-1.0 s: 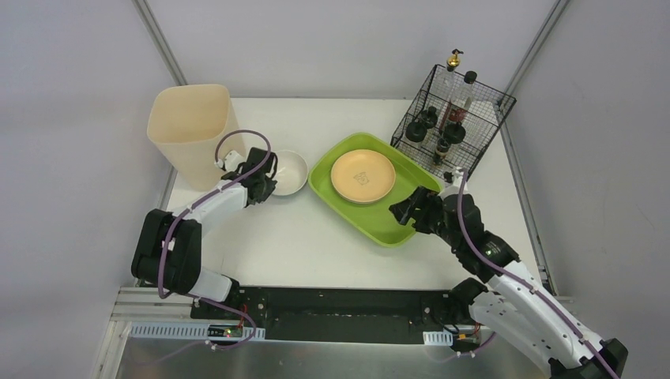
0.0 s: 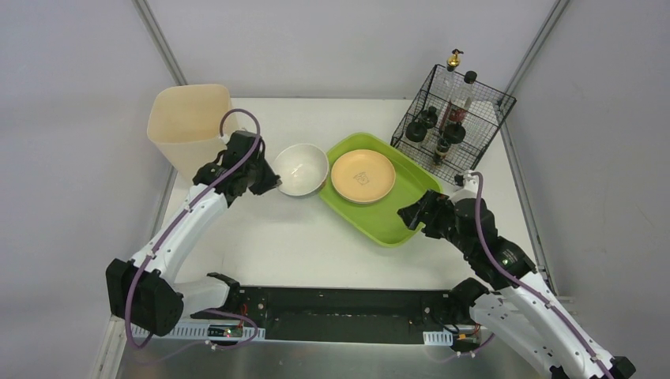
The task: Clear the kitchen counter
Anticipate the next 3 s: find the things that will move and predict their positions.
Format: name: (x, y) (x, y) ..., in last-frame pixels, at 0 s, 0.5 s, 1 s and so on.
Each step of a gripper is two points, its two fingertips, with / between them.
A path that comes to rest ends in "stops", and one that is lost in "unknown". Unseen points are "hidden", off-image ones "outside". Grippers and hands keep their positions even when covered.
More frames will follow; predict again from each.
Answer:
white bowl: (300, 170) (342, 161) (355, 163) (368, 164) stops
robot's left gripper: (280, 182)/(280, 181) (319, 166)/(319, 166) (337, 166)/(338, 166) (347, 167)/(348, 167) (339, 166)/(355, 161) (312, 167)/(340, 160) (283, 188)/(312, 188)
robot's right gripper: (400, 211)/(420, 216) (404, 217)/(426, 222) (410, 222)/(431, 225) (409, 222)/(431, 226) (406, 221)/(431, 227) (407, 214)/(433, 221) (412, 200)/(440, 206)

